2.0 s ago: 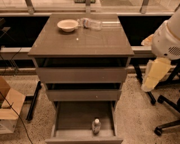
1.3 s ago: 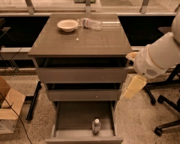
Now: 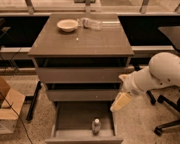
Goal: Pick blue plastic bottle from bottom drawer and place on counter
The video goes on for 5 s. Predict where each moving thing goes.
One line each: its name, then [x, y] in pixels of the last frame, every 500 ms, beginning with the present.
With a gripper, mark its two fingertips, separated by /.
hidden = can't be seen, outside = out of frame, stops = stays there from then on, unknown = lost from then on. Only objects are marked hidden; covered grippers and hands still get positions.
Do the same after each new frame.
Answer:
white gripper with yellow fingers: [113, 110]/[120, 77] [112, 117]/[118, 86] [111, 121]/[117, 93] [109, 125]/[115, 98] [106, 127]/[112, 103] [101, 130]/[109, 107] [97, 130]/[106, 109] [95, 131]/[104, 111] [94, 131]/[102, 114] [94, 132]/[100, 117] [93, 132]/[98, 120]

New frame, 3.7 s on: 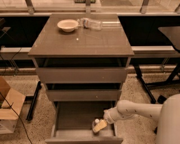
clear plastic bottle with white cap: [96, 126] [96, 126] [96, 126] [96, 126] [94, 125] [94, 122] [99, 117] [102, 110] [103, 99] [103, 81] [103, 64]
white gripper with yellow fingers: [94, 131]/[103, 112] [94, 131]/[101, 115] [93, 132]/[99, 118] [92, 131]/[97, 120] [91, 128]/[95, 120] [91, 124]/[95, 117] [95, 120]/[98, 112] [97, 115]/[100, 105] [98, 105]/[101, 92] [98, 88]/[102, 74] [97, 73]/[102, 56]

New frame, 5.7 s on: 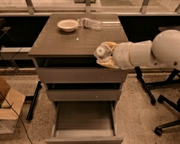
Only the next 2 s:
clear plastic bottle with white cap: [103, 52] [101, 43] [99, 39] [97, 37] [96, 34]
white gripper with yellow fingers: [97, 62]/[102, 44] [96, 53]/[100, 35] [96, 49]/[99, 30] [95, 46]/[98, 28] [94, 43]/[96, 26]

